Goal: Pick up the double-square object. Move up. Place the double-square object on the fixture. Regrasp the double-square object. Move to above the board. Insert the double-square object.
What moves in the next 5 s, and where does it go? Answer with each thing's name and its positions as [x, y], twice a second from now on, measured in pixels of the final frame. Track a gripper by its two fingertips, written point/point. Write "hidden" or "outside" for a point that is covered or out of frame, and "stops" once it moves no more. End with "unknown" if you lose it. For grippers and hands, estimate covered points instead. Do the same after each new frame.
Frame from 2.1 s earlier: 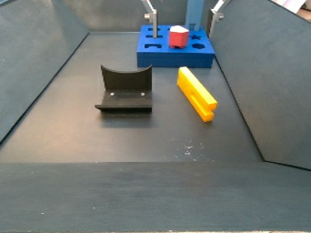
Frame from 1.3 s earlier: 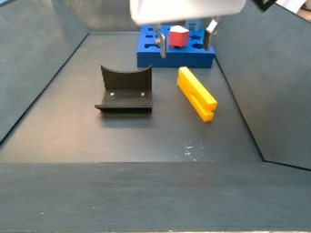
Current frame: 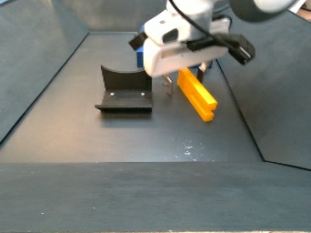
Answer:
yellow double-square object: [196, 93] [197, 92] [197, 92] [197, 93] [196, 90] [197, 78] [199, 61] [204, 38] [192, 28] [180, 18] [156, 20]
gripper: [171, 92]/[197, 82] [179, 91]/[197, 86] [182, 90]/[194, 87] [181, 90]/[193, 87] [178, 90]/[190, 87] [179, 76]/[192, 73] [179, 63]/[193, 61] [182, 44]/[196, 42] [184, 22]/[200, 20] [163, 21]/[181, 22] [143, 22]/[162, 24]

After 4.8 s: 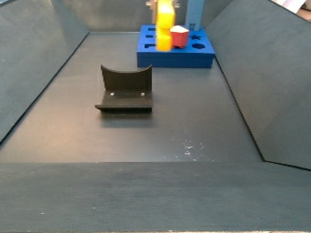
yellow double-square object: [165, 19] [143, 21] [133, 23] [131, 26] [129, 29] [128, 41] [128, 59] [128, 67] stops
gripper: [151, 22]/[169, 23] [133, 23]/[152, 25] [119, 19]/[137, 21] [117, 17]/[135, 18] [118, 15]/[136, 15] [118, 13]/[136, 13] [121, 36]/[137, 36] [121, 55]/[136, 55] [111, 53]/[145, 52] [106, 27]/[144, 26] outside

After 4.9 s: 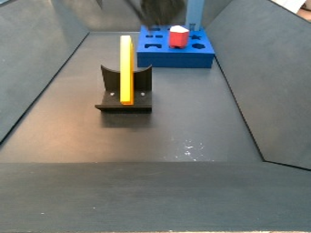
yellow double-square object: [127, 70] [127, 70] [127, 70] [127, 70] [127, 70] [127, 70] [127, 70] [127, 70] [127, 70] [129, 64] [133, 55]
gripper: [102, 5]/[142, 4] outside outside outside outside outside outside outside [106, 28]/[143, 26] [108, 53]/[143, 51] [122, 51]/[137, 50]

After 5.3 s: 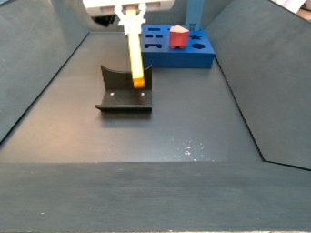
yellow double-square object: [135, 49] [144, 27] [151, 6] [154, 0] hidden hidden hidden hidden [170, 0] stops
gripper: [126, 39]/[142, 37] [133, 11]/[150, 10] outside outside outside outside outside outside outside outside outside

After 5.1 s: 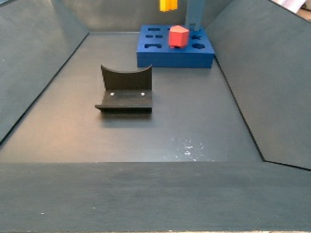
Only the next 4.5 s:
yellow double-square object: [169, 0] [169, 0] [169, 0] [165, 0] [158, 3] [154, 7] [153, 10] [154, 14] [153, 23] [155, 24]
gripper: outside outside outside outside outside outside outside [156, 1]/[156, 5] [155, 11]/[155, 15] [158, 13]/[157, 17]

